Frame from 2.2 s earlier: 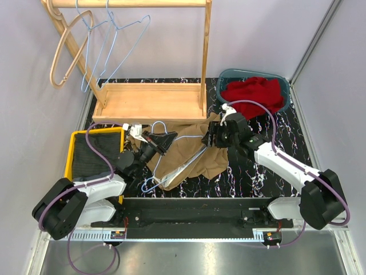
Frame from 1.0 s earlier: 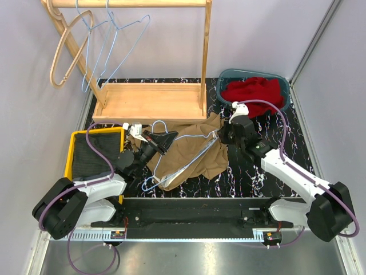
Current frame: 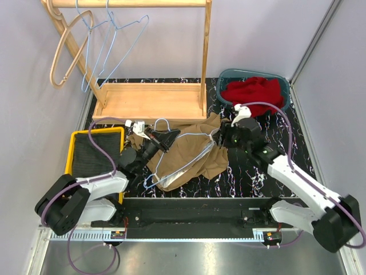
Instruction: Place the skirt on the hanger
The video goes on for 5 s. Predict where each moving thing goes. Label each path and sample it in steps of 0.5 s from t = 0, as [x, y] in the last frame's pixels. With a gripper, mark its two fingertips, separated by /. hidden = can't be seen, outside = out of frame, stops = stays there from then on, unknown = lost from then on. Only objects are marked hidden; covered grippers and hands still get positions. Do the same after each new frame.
brown pleated skirt: [184, 151] [183, 150] [181, 158] [181, 169] [182, 171] [182, 170] [182, 149] [182, 122] [182, 106] [186, 102] [187, 105]
light blue wire hanger: [177, 152] [172, 142] [167, 142] [167, 147] [169, 147] [178, 140] [184, 100] [184, 59] [187, 44] [199, 42] [200, 45]
robot's left gripper: [179, 130]/[179, 130] [182, 119]/[182, 119] [179, 127]/[179, 127] [176, 136]/[176, 136] [176, 134]/[176, 134] [173, 124]/[176, 132] [140, 110]/[159, 112] [121, 115]/[140, 115] [120, 120]/[139, 120] [121, 122]/[140, 122] [125, 124]/[144, 123]
robot's right gripper: [213, 136]/[223, 135] [204, 128]/[215, 120] [203, 143]/[208, 121] [197, 161]/[197, 142] [191, 153]/[192, 150] [193, 152]/[193, 152] [197, 131]/[197, 131] [195, 70]/[195, 70] [194, 52]/[194, 52] [203, 53]/[203, 53] [199, 51]/[222, 49]

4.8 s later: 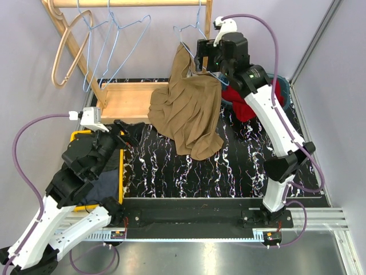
brown pleated skirt: [187, 105] [187, 105] [187, 105] [187, 105] [187, 105] [187, 105] [187, 105] [187, 105] [186, 105] [182, 96] [181, 95]
red skirt: [253, 98] [253, 98] [253, 98] [253, 98] [253, 98] [257, 95] [269, 97] [270, 125] [235, 155] [203, 155] [196, 156]
robot's left gripper: [124, 123]/[143, 123] [124, 126]/[144, 123] [132, 132]/[152, 129] [138, 130]/[158, 130] [140, 131]/[160, 130] [140, 131]/[160, 130] [135, 129]/[155, 129] [130, 131]/[150, 132] [132, 132]/[152, 133] [132, 135]/[151, 136] [140, 140]/[159, 141]
robot's right gripper: [195, 59]/[217, 57] [220, 70]/[245, 68] [253, 93]/[273, 99] [261, 83]/[276, 92] [254, 91]/[264, 97] [265, 83]/[265, 83] [289, 50]/[290, 50] [289, 83]/[289, 84] [228, 127]/[228, 127] [174, 123]/[177, 122] [174, 120]/[193, 115]

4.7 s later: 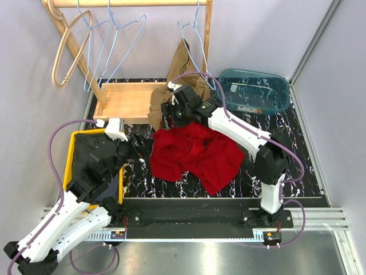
light blue wire hanger: [121, 44] [121, 44] [121, 44] [121, 44] [121, 44] [121, 44] [121, 44] [113, 38] [116, 37] [126, 73] [136, 108]
robot's left gripper: [134, 138]/[153, 139] [147, 144]/[166, 147] [145, 162]/[163, 163] [145, 164]/[162, 165] [122, 123]/[145, 122] [102, 81]/[127, 79] [95, 63]/[115, 59] [112, 60]/[112, 60] [113, 55]/[113, 55] [118, 102]/[118, 102] [133, 135]/[133, 135]
robot's right gripper: [162, 126]/[176, 123] [190, 130]/[209, 126] [204, 156]/[220, 152] [208, 157]/[222, 152] [196, 132]/[215, 126] [192, 145]/[209, 138] [190, 144]/[207, 138] [189, 144]/[206, 139] [189, 144]/[206, 138] [198, 142]/[217, 136] [177, 121]/[194, 113]

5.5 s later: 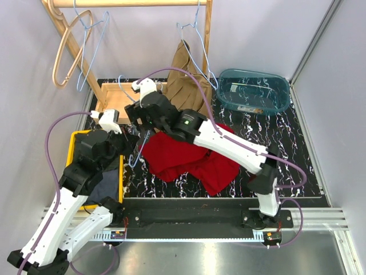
light blue wire hanger: [140, 117] [139, 120] [138, 123] [149, 123] [205, 147] [223, 166] [223, 167] [223, 167] [222, 167] [220, 168] [211, 169]
robot's left gripper: [138, 137]/[138, 137] [138, 138]/[138, 138] [140, 137]/[140, 137] [126, 132]/[146, 137] [144, 150]/[160, 153] [149, 180]/[164, 179] [150, 172]/[158, 170] [151, 171]/[163, 170] [151, 172]/[161, 171] [149, 160]/[154, 160] [153, 148]/[153, 148]
robot's right gripper: [132, 121]/[151, 111] [126, 105]/[144, 98] [131, 107]/[131, 107] [144, 108]/[144, 108] [198, 132]/[198, 132] [211, 154]/[211, 154] [211, 156]/[211, 156] [211, 156]/[211, 156] [211, 155]/[211, 155] [211, 156]/[211, 156] [201, 160]/[201, 160]

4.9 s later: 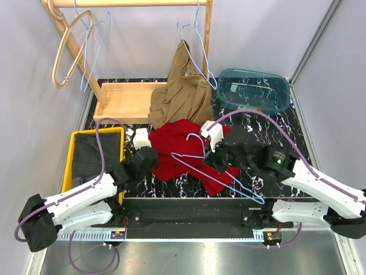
red skirt: [192, 155] [192, 155] [193, 156] [191, 155] [186, 153] [182, 157] [178, 165] [178, 168] [177, 171] stops
light blue wire hanger: [215, 170] [200, 164] [189, 164] [184, 162] [186, 158] [194, 162] [200, 168] [196, 170] [190, 168] [179, 157] [172, 150]
robot's left gripper: [152, 151]/[152, 151] [157, 143]/[157, 143] [167, 149]/[167, 149] [159, 149]/[173, 156] [145, 144]/[160, 156] [154, 132]/[167, 153] [178, 142]/[183, 158] [179, 160]/[179, 163] [183, 165]/[183, 165] [172, 153]/[173, 153] [162, 148]/[162, 148]
robot's right gripper: [204, 161]/[204, 161] [189, 154]/[189, 154] [176, 153]/[176, 153] [173, 150]/[173, 150] [178, 146]/[178, 146] [188, 151]/[188, 151] [191, 157]/[191, 157] [189, 160]/[189, 160] [184, 162]/[184, 162] [195, 153]/[210, 138] [207, 162]/[217, 159]

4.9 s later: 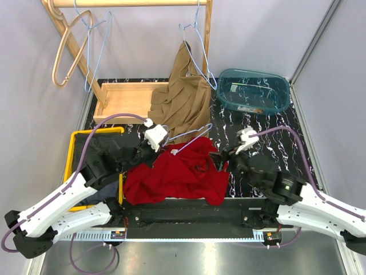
red skirt: [177, 173] [177, 173] [177, 172] [179, 170] [182, 166] [184, 164] [186, 166] [190, 175] [190, 178] [196, 176] [201, 174]
light blue wire hanger: [173, 150] [171, 148] [169, 149] [170, 150] [173, 149] [178, 147] [185, 147] [188, 159] [189, 159] [194, 158] [199, 157]
robot's left gripper: [163, 149]/[164, 149] [161, 148]/[161, 148] [158, 149]/[159, 149] [160, 150]/[160, 151] [161, 151]/[161, 152] [170, 144]/[170, 144] [179, 147]/[180, 147] [181, 159]/[181, 160] [181, 159]/[181, 160] [160, 137]/[172, 154] [144, 140]/[161, 151]
robot's right gripper: [209, 153]/[221, 148] [212, 161]/[213, 161] [212, 150]/[212, 150] [218, 127]/[218, 127] [221, 119]/[221, 119] [221, 119]/[221, 119] [206, 141]/[209, 138] [197, 154]/[200, 143] [193, 158]/[193, 156] [198, 155]/[198, 155] [204, 156]/[204, 156]

